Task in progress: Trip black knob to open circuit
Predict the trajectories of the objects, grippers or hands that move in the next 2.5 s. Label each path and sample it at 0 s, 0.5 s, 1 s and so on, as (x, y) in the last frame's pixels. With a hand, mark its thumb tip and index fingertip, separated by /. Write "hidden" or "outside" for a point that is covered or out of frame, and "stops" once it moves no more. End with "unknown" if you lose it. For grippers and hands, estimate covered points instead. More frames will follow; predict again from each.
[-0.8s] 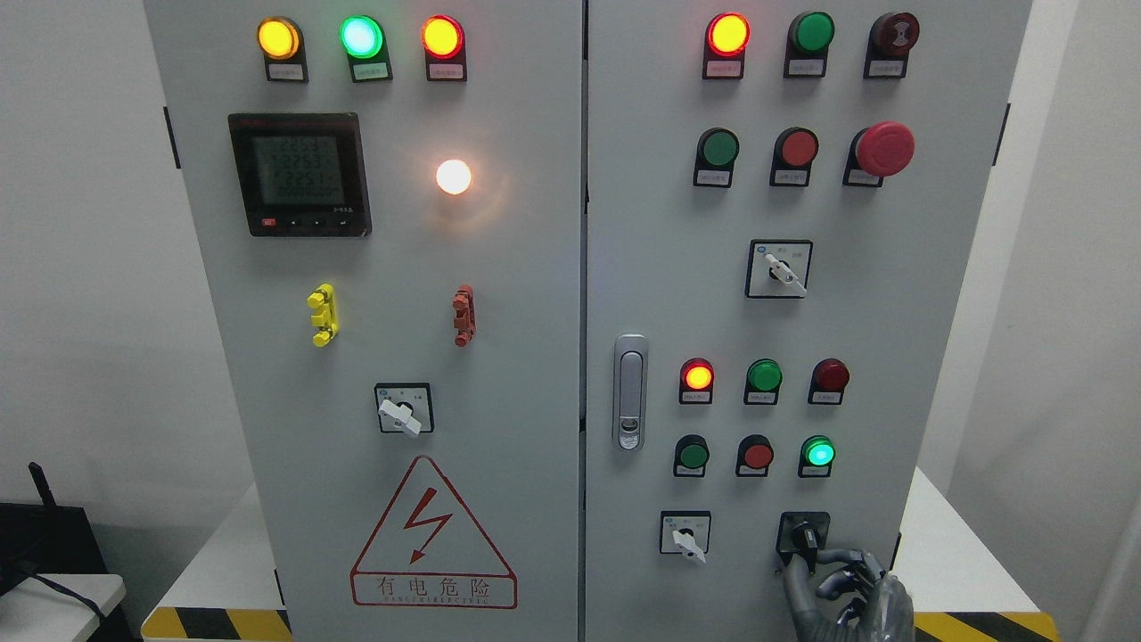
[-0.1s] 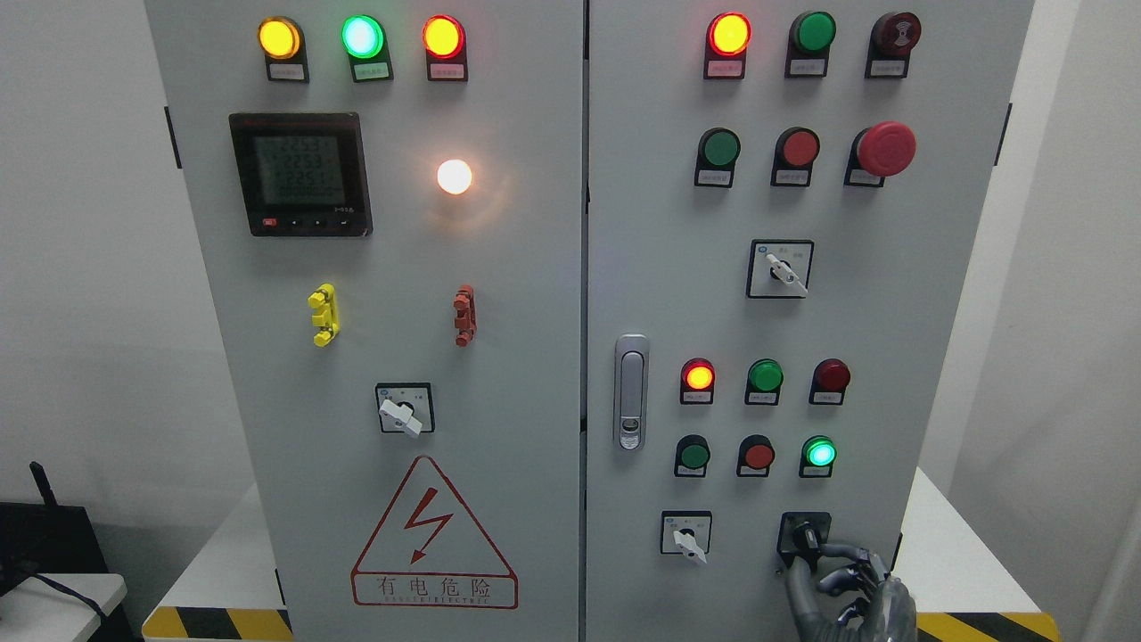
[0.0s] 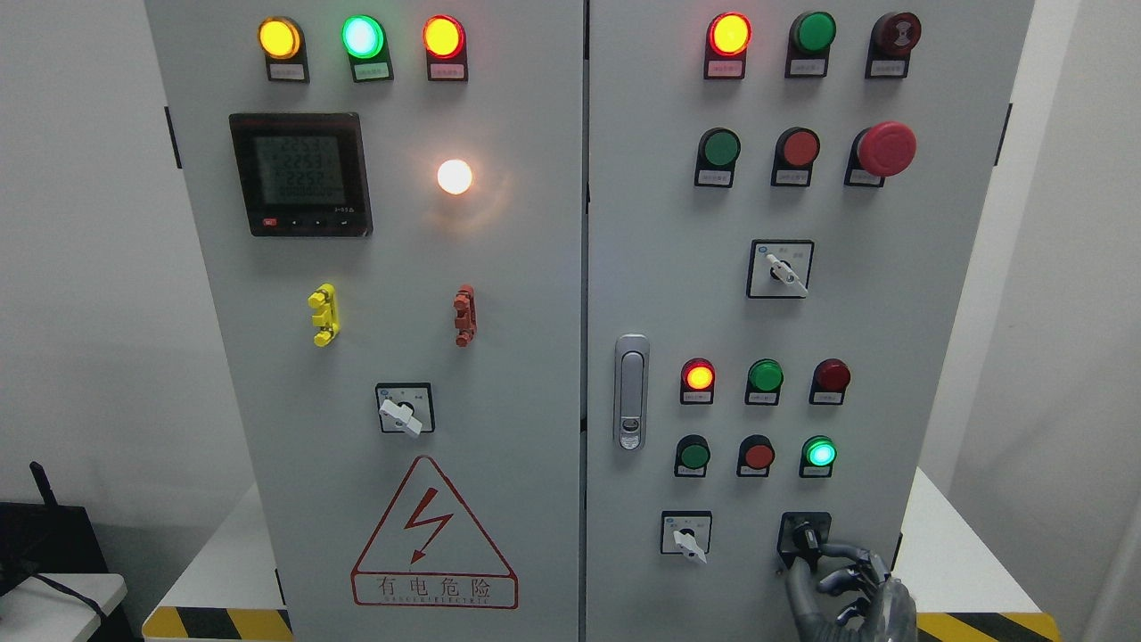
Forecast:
right robot hand: (795, 560)/(818, 549) (806, 565)/(827, 548) (806, 583)/(840, 556) outside outside outside

